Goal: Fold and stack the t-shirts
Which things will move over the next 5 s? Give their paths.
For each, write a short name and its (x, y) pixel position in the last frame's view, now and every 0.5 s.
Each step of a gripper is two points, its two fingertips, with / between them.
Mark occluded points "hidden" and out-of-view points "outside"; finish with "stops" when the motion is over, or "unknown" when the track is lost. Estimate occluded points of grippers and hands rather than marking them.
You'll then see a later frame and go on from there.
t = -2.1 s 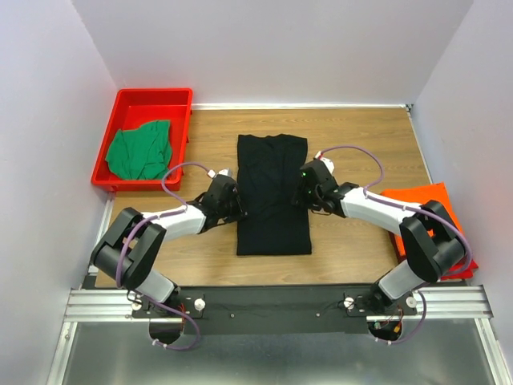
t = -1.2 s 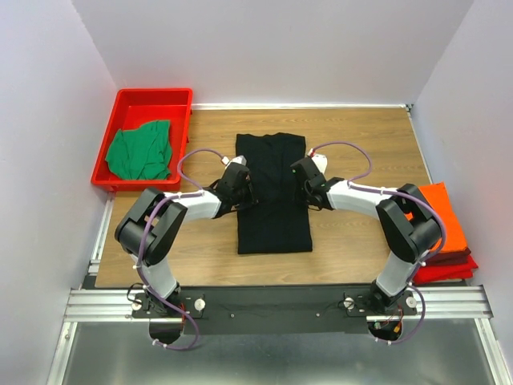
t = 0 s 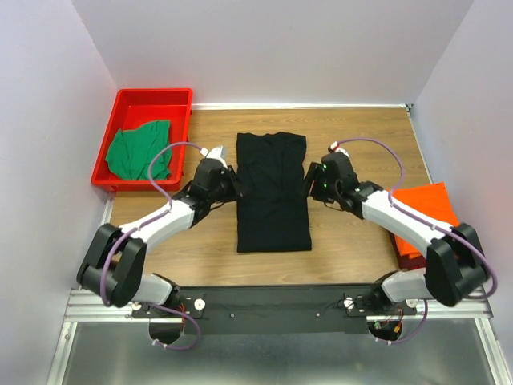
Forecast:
black t-shirt: (273, 192) (273, 192) (274, 195) (274, 195) (274, 195) (274, 195) (273, 199) (271, 209) (269, 202) (268, 193) (265, 175)
robot's left gripper: (245, 189)/(247, 189) (243, 238)/(245, 238) (239, 248)/(244, 247) (236, 251)/(242, 249) (240, 252)/(246, 251) (248, 250)/(248, 250) (252, 246)/(252, 246) (255, 264)/(255, 264) (254, 239)/(254, 239) (245, 205)/(245, 205) (237, 158)/(237, 158)
robot's right gripper: (299, 190)/(313, 193) (302, 244)/(306, 245) (304, 249)/(311, 251) (310, 249)/(319, 252) (307, 247)/(315, 251) (310, 248)/(310, 248) (309, 244)/(309, 244) (317, 250)/(317, 250) (316, 224)/(316, 224) (305, 196)/(305, 196) (294, 147)/(294, 147)

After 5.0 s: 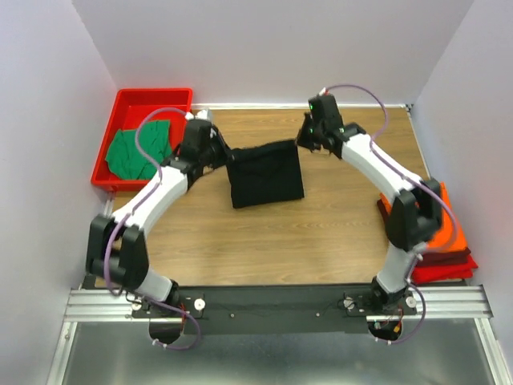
black t-shirt: (265, 174) (265, 165) (266, 168) (273, 223) (268, 212) (253, 199) (253, 199) (253, 198) (256, 203) (262, 213) (266, 216)
robot's left gripper: (236, 154)/(236, 154) (238, 144)/(238, 144) (241, 157)/(241, 157) (246, 204)/(246, 204) (236, 186)/(236, 186) (208, 180)/(216, 175) (223, 182)/(223, 182) (230, 177)/(230, 177) (225, 178)/(225, 178) (255, 187)/(255, 187) (249, 166)/(251, 166)
robot's right gripper: (295, 143)/(295, 143) (284, 134)/(284, 134) (290, 156)/(290, 156) (311, 211)/(311, 211) (301, 181)/(301, 181) (287, 165)/(303, 171) (278, 176)/(282, 176) (263, 165)/(271, 165) (263, 172)/(272, 173) (285, 192)/(300, 195) (297, 205)/(316, 209)

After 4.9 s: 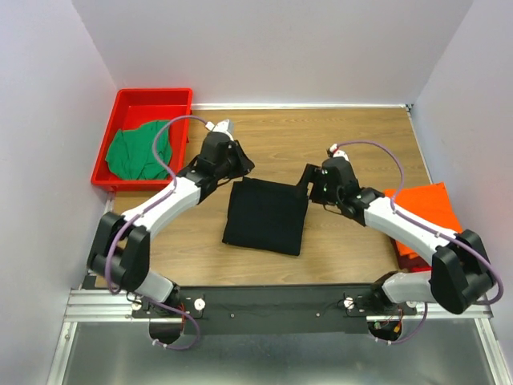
black t-shirt: (266, 216) (266, 216) (262, 216) (268, 215) (278, 208) (325, 179) (365, 180) (395, 184) (410, 181) (413, 191) (413, 206)
robot's left gripper: (252, 165)/(253, 165) (242, 190)/(244, 190) (240, 204)/(242, 204) (244, 196)/(245, 195) (245, 181)/(247, 181) (244, 181)/(245, 181) (244, 181)/(246, 181) (247, 184)/(248, 184) (249, 185)/(250, 185) (250, 186)/(251, 186) (253, 188)/(254, 188)
robot's right gripper: (294, 190)/(314, 195) (292, 217)/(310, 222) (283, 212)/(292, 216) (295, 216)/(295, 216) (309, 206)/(309, 206) (354, 171)/(354, 171) (397, 171)/(397, 171) (429, 173)/(429, 173) (442, 161)/(442, 161) (449, 169)/(449, 169) (436, 191)/(454, 217)

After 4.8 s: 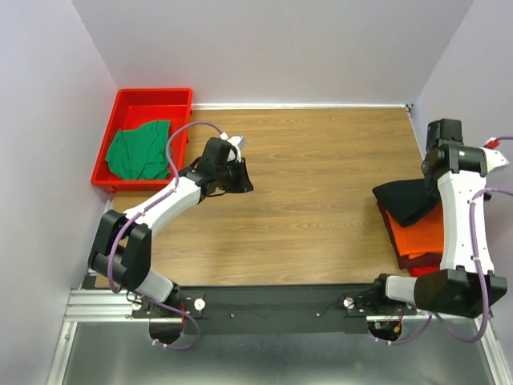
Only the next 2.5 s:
black t-shirt: (413, 200) (414, 214) stops
robot's left gripper: (251, 187)/(253, 187) (253, 188)/(255, 188) (251, 182)/(253, 182) (236, 159)/(238, 160) (215, 150)/(219, 150) (211, 150)/(214, 150)
robot's right gripper: (442, 193)/(446, 199) (420, 187)/(440, 212) (359, 171)/(381, 189) (293, 164)/(318, 171) (294, 161)/(320, 165) (294, 160)/(319, 163)

